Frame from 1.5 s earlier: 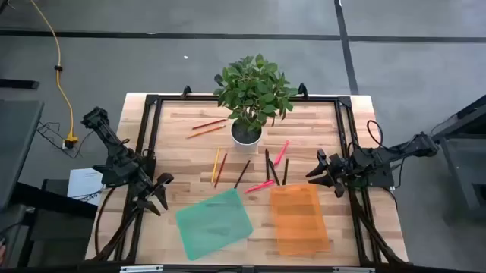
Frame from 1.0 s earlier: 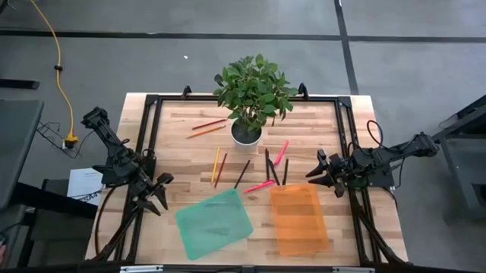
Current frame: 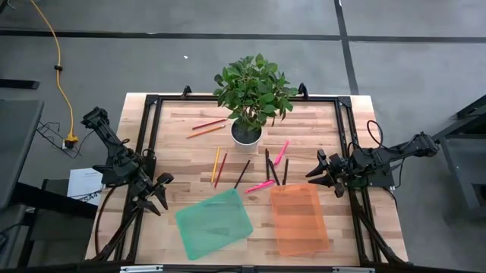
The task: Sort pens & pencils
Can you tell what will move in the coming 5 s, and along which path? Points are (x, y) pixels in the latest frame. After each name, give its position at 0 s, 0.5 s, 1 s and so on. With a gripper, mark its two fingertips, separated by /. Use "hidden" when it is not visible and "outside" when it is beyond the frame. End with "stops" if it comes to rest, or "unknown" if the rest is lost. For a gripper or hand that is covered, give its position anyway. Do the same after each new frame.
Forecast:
robot's left gripper: (166, 212)/(160, 217) (166, 212)/(160, 217) (166, 212)/(160, 217) (166, 212)/(160, 217) (166, 212)/(160, 217) (166, 212)/(160, 217) (166, 212)/(160, 217) (166, 212)/(160, 217) (166, 212)/(160, 216) (163, 199)/(161, 206) (165, 165)/(163, 175)
robot's right gripper: (308, 182)/(306, 177) (308, 182)/(306, 177) (308, 181)/(306, 177) (337, 153)/(333, 149) (352, 142)/(347, 138) (356, 121)/(351, 118) (319, 123)/(319, 119) (280, 135)/(282, 130) (262, 138)/(265, 134) (256, 145)/(260, 141) (270, 148)/(274, 145)

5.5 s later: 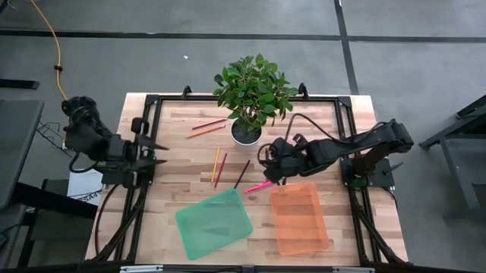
robot's left gripper: (171, 151)/(169, 161) (184, 161)/(184, 172) (203, 189)/(202, 200) (204, 193)/(202, 204) (212, 185)/(211, 195) (220, 168)/(220, 179) (215, 146)/(216, 154) (216, 132)/(219, 140) (215, 129)/(218, 136) (211, 133)/(213, 140) (205, 135)/(207, 142)
robot's right gripper: (272, 156)/(276, 152) (286, 147)/(290, 144) (288, 150)/(291, 146) (288, 151)/(291, 147) (288, 152)/(291, 148) (293, 152)/(296, 148) (298, 146)/(301, 142) (300, 153)/(302, 149) (289, 154)/(292, 152) (285, 147)/(288, 146) (281, 143)/(285, 142)

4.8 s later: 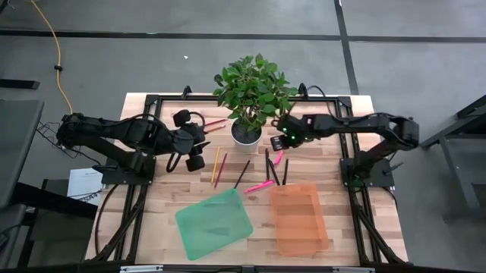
robot's left gripper: (207, 134)/(210, 141) (203, 134)/(205, 141) (197, 135)/(198, 142) stops

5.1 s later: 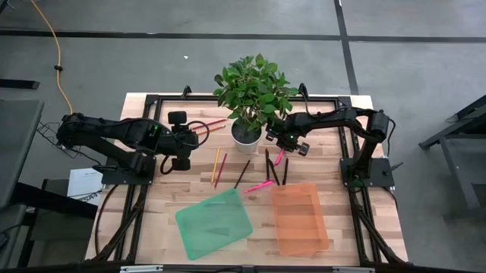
pink pen: (282, 152) (282, 152) (283, 149) (285, 145) (287, 141) (287, 141) (277, 156) (267, 170) (263, 178) (248, 196) (236, 198)
robot's left gripper: (195, 134)/(195, 142) (195, 134)/(195, 142) (195, 134)/(195, 142) (195, 134)/(195, 141) (197, 135)/(197, 142) (202, 143)/(202, 151) (211, 159)/(211, 166) (222, 179)/(221, 188) (231, 202)/(231, 211) (214, 209)/(215, 217) (216, 211)/(216, 220)
robot's right gripper: (282, 149)/(283, 149) (282, 149)/(283, 150) (283, 145)/(284, 146) (286, 140)/(288, 140) (290, 130)/(291, 131) (288, 134)/(289, 134) (274, 148)/(275, 148) (265, 164)/(266, 164) (262, 171)/(262, 171) (245, 193)/(245, 193) (227, 196)/(228, 195)

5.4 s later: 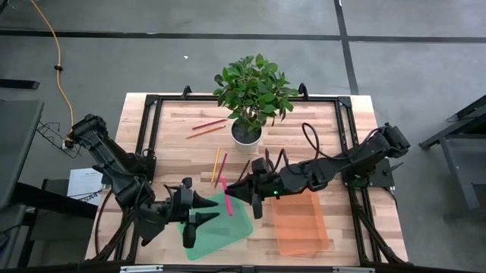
pink pen: (227, 196) (226, 195) (226, 194) (225, 194) (225, 194) (218, 199) (210, 209) (211, 224) (214, 215) (217, 217) (219, 219)
robot's left gripper: (219, 204)/(220, 213) (229, 196)/(230, 204) (230, 198)/(230, 204) (229, 199)/(230, 203) (229, 198)/(229, 201) (222, 200)/(222, 203) (207, 212)/(207, 214) (208, 225)/(208, 228) (207, 212)/(207, 217) (217, 210)/(217, 216) (203, 157)/(203, 163)
robot's right gripper: (225, 191)/(226, 190) (225, 191)/(225, 189) (225, 190)/(225, 189) (225, 190)/(225, 188) (224, 191)/(224, 185) (235, 177)/(236, 169) (255, 157)/(258, 150) (259, 155)/(262, 148) (260, 159)/(262, 152) (262, 160)/(265, 153) (275, 160)/(280, 155)

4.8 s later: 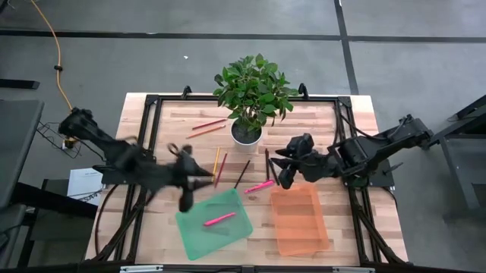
robot's left gripper: (214, 176)/(215, 182) (196, 151)/(197, 157) (188, 149)/(189, 155) (183, 149)/(184, 155) (181, 151)/(181, 157) (179, 152)/(179, 158) stops
robot's right gripper: (271, 159)/(275, 153) (281, 160)/(285, 158) (279, 152)/(282, 153) (280, 151)/(285, 151) (280, 160)/(285, 161) (282, 167)/(287, 167) (282, 171)/(287, 172) (284, 171)/(289, 171) (283, 167)/(288, 168) stops

